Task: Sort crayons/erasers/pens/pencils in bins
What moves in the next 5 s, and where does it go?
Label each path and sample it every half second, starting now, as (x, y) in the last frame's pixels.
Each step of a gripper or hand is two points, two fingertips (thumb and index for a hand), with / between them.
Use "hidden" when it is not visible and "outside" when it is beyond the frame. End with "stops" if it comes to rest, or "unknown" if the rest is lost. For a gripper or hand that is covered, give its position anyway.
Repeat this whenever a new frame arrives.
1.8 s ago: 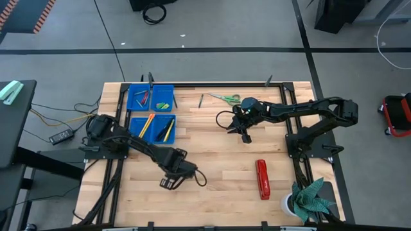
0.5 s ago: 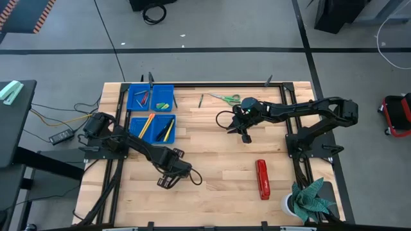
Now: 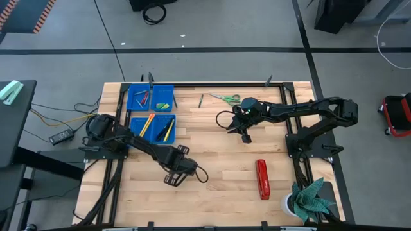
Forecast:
robot's left gripper: (182, 168)/(181, 168) (177, 167)/(177, 167) (159, 163)/(158, 166) (160, 160)/(159, 166) (162, 159)/(161, 166) (154, 159)/(153, 163) (158, 158)/(157, 162) (164, 156)/(162, 163) (162, 160)/(161, 164) (162, 162)/(162, 163) (155, 158)/(155, 160)

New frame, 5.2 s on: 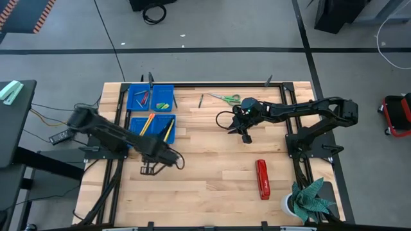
white pen: hidden (156, 133) (149, 126) (147, 132) (146, 138) (145, 141) hidden hidden hidden hidden hidden
robot's left gripper: (150, 154)/(150, 156) (140, 142)/(141, 143) (140, 139)/(141, 140) (139, 138)/(141, 139) (138, 137)/(143, 140) (143, 134)/(147, 139) (156, 148)/(155, 154) (154, 144)/(154, 154) (156, 142)/(157, 151) (157, 140)/(159, 145) (147, 128)/(148, 128)

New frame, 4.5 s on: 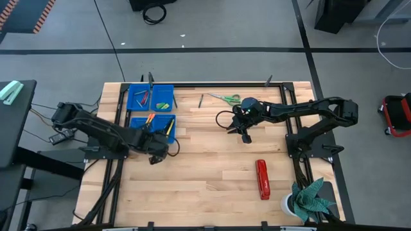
robot's left gripper: (157, 140)/(159, 145) (147, 128)/(148, 128) (161, 143)/(161, 143) (161, 148)/(162, 148) (163, 141)/(164, 143) (166, 127)/(166, 127) (160, 113)/(160, 113) (145, 101)/(145, 101) (165, 110)/(165, 110) (164, 110)/(165, 111) (161, 100)/(162, 101)
robot's right gripper: (227, 133)/(227, 130) (227, 133)/(227, 130) (227, 133)/(227, 130) (217, 134)/(216, 131) (205, 128)/(204, 124) (183, 124)/(182, 120) (210, 119)/(210, 116) (232, 107)/(233, 104) (248, 110)/(250, 108) (252, 109)/(254, 107) (255, 111)/(256, 109)

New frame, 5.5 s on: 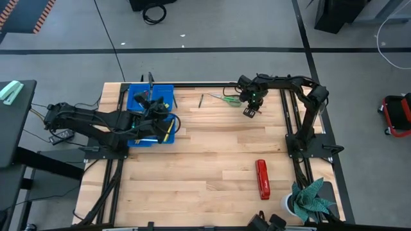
red pen: (255, 107) hidden hidden (209, 97) (210, 98) (207, 104) (204, 108) (202, 109) stops
robot's left gripper: (162, 97)/(163, 98) (163, 97)/(163, 97) (163, 97)/(163, 97) (180, 98)/(182, 101) (188, 94)/(190, 100) (185, 96)/(187, 106) (199, 104)/(200, 113) (201, 106)/(202, 116) (205, 107)/(205, 115) (205, 109)/(205, 112) (206, 110)/(206, 112)
robot's right gripper: (253, 111)/(254, 111) (234, 116)/(234, 115) (202, 113)/(202, 112) (200, 106)/(200, 105) (211, 98)/(211, 96) (205, 110)/(205, 109) stops

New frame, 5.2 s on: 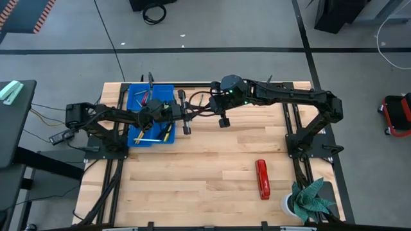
robot's left gripper: (205, 107)/(205, 108) (193, 95)/(194, 97) (165, 82)/(166, 83) (142, 80)/(143, 81) (143, 89)/(145, 90) (143, 89)/(145, 90) (142, 88)/(146, 90) (156, 93)/(159, 95) (150, 95)/(153, 96) stops
robot's right gripper: (203, 112)/(203, 110) (209, 113)/(208, 109) (214, 128)/(213, 124) (213, 128)/(213, 124) (213, 128)/(213, 124) (213, 128)/(213, 124) (212, 128)/(211, 123) (207, 117)/(207, 113) stops

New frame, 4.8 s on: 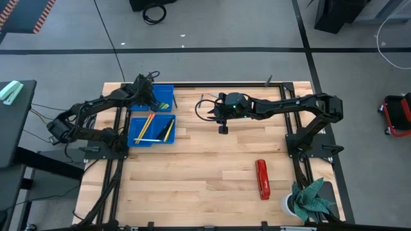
human hand: outside outside outside outside outside (213, 227)/(212, 217) (216, 224)/(213, 214) (218, 230)/(217, 225) outside outside outside
robot's left gripper: (151, 98)/(152, 98) (151, 94)/(152, 95) (145, 91)/(145, 92) (145, 91)/(146, 91) (158, 87)/(158, 88) (157, 88)/(158, 89) (156, 88)/(158, 89) (156, 88)/(158, 90) (168, 94)/(169, 94) (187, 93)/(187, 93) (197, 95)/(198, 95)
robot's right gripper: (207, 118)/(207, 114) (208, 118)/(208, 114) (208, 118)/(208, 114) (208, 118)/(208, 114) (201, 108)/(200, 104) (200, 100)/(198, 97) (202, 100)/(200, 97) (196, 94)/(196, 90) (200, 91)/(200, 86) (217, 87)/(217, 83) (215, 95)/(215, 90)

